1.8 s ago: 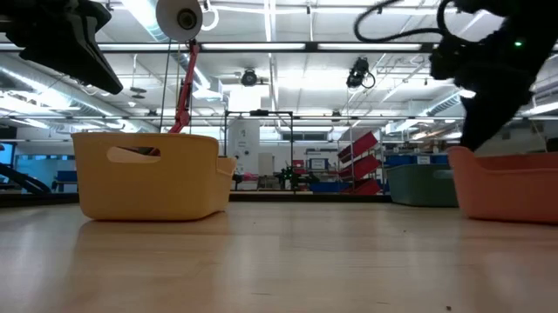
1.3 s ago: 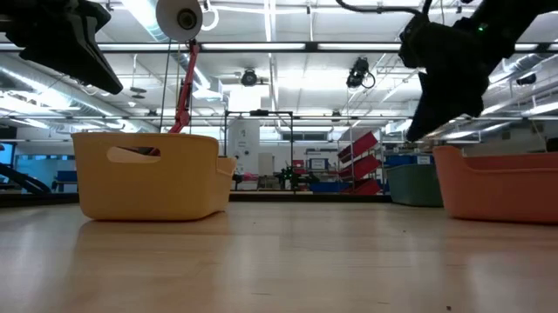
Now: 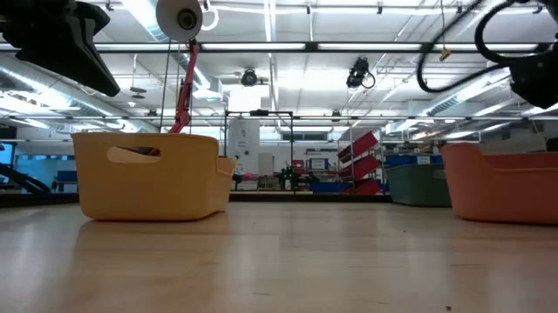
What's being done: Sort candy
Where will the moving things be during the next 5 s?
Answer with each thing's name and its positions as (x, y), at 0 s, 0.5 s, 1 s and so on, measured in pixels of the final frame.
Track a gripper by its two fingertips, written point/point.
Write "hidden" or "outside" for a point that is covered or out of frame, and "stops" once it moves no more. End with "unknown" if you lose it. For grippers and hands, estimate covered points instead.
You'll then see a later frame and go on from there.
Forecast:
orange plastic basket: (522, 184) (522, 184) (518, 183) (508, 183) (489, 182) (467, 181) (456, 182) stops
robot's right gripper: outside outside outside (525, 171)/(525, 171) (464, 176)/(464, 176) (424, 171)/(424, 171) (402, 164)/(402, 164) (389, 158)/(389, 158) (396, 157)/(396, 157) (448, 135)/(448, 135) (472, 134)/(472, 134)

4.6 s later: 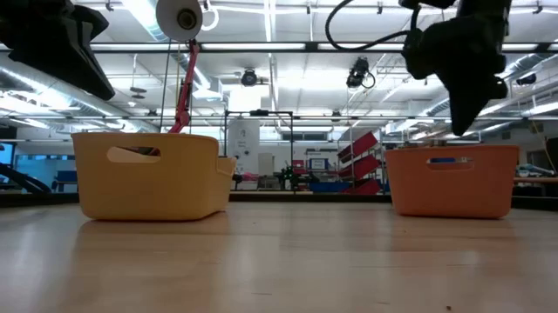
yellow plastic basket: (152, 177) (152, 177) (152, 177) (152, 177) (152, 177) (152, 177) (152, 177) (152, 177) (171, 177) (193, 177) (215, 177)
orange plastic basket: (452, 182) (452, 182) (452, 182) (434, 181) (420, 180) stops
robot's left gripper: (112, 96)/(112, 96) (112, 96)/(112, 96) (112, 96)/(112, 96) (112, 96)/(112, 96) (112, 96)/(112, 96) (112, 97)/(112, 97) (71, 111)/(71, 111) (96, 159)/(96, 159) (121, 171)/(121, 171) (153, 175)/(153, 175) (168, 175)/(168, 175)
robot's right gripper: (456, 133)/(456, 133) (457, 132)/(457, 132) (410, 159)/(410, 159) (373, 165)/(373, 165) (370, 153)/(370, 153) (390, 143)/(390, 143) (386, 88)/(386, 88) (385, 73)/(385, 73) stops

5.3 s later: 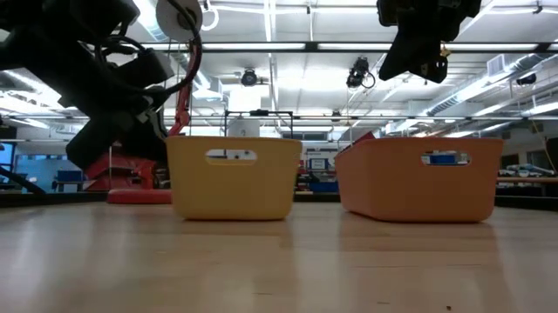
yellow plastic basket: (234, 177) (249, 178) (264, 178) (280, 178) (286, 178) (293, 178) (297, 178) (302, 177) (303, 178) (303, 178) (314, 179)
orange plastic basket: (418, 180) (418, 180) (418, 180) (418, 180) (419, 180) (420, 180) (424, 180) (429, 180) (431, 180) (431, 180) (443, 180)
robot's left gripper: (184, 164)/(184, 164) (200, 156)/(200, 156) (210, 153)/(210, 153) (223, 176)/(223, 176) (232, 173)/(232, 173) (235, 169)/(235, 169) (240, 166)/(240, 166) (243, 162)/(243, 162) (235, 169)/(235, 169) (239, 185)/(239, 185) (253, 192)/(253, 192)
robot's right gripper: (382, 76)/(382, 76) (381, 77)/(381, 77) (381, 77)/(381, 77) (380, 77)/(380, 77) (380, 77)/(380, 77) (379, 77)/(379, 77) (379, 77)/(379, 77) (377, 78)/(377, 78) (377, 78)/(377, 78) (376, 79)/(376, 79) (373, 83)/(373, 83)

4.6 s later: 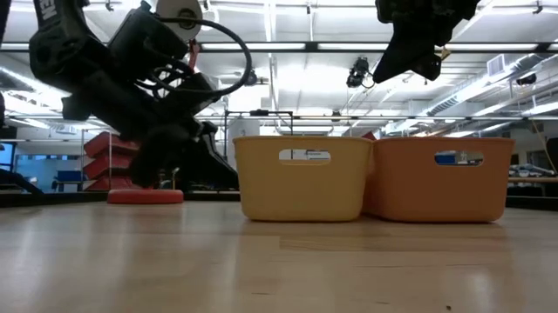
yellow plastic basket: (303, 178) (316, 179) stops
orange plastic basket: (431, 180) (446, 180) stops
dark green plastic basket: hidden hidden hidden hidden hidden hidden hidden (455, 185) (462, 185) (475, 185) (491, 184)
robot's left gripper: (242, 185)/(242, 185) (257, 192)/(257, 192) (240, 214)/(240, 214) (240, 203)/(240, 203) (241, 176)/(241, 176) (237, 180)/(237, 180) stops
robot's right gripper: (376, 79)/(376, 79) (371, 86)/(371, 86) (403, 124)/(403, 124) (412, 139)/(412, 139) (423, 160)/(423, 160) (446, 168)/(446, 168) (457, 169)/(457, 169) (461, 169)/(461, 169) (470, 168)/(470, 168) (478, 167)/(478, 167) (488, 164)/(488, 164)

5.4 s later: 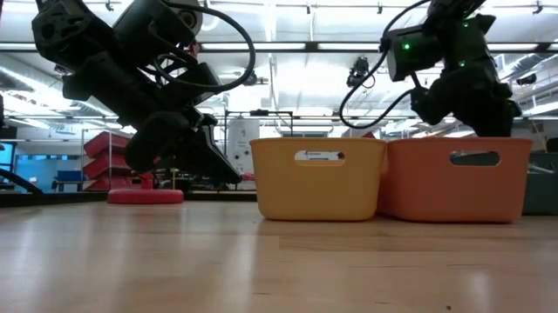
dark green plastic basket: (507, 183) (524, 183) (539, 182) (548, 181) (553, 181) stops
robot's left gripper: (237, 180)/(237, 180) (237, 180)/(237, 180) (237, 180)/(237, 180) (237, 180)/(237, 180) (237, 180)/(237, 180) (237, 180)/(237, 180) (237, 180)/(237, 180) (238, 150)/(238, 150) (231, 104)/(231, 104) (214, 82)/(214, 82) (215, 83)/(215, 83)
robot's right gripper: (502, 160)/(502, 160) (525, 154)/(525, 154) (539, 149)/(539, 149) (556, 146)/(556, 146) outside outside outside (519, 85)/(519, 85) (478, 60)/(478, 60) (493, 73)/(493, 73) (537, 119)/(537, 119)

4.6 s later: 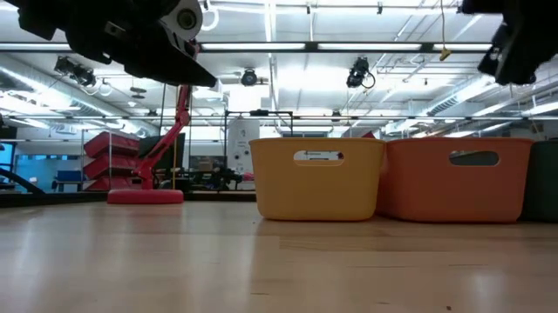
robot's left gripper: (214, 82)/(214, 82) (215, 83)/(215, 83) (215, 83)/(215, 83) (215, 84)/(215, 84) (215, 84)/(215, 84) (210, 94)/(210, 94) (200, 80)/(200, 80) (192, 8)/(192, 8) outside (112, 7)/(112, 7) (112, 23)/(112, 23)
robot's right gripper: (503, 78)/(503, 78) (537, 118)/(537, 118) (544, 145)/(544, 145) (538, 145)/(538, 145) (527, 146)/(527, 146) (539, 95)/(539, 95) (466, 27)/(466, 27) outside outside outside outside

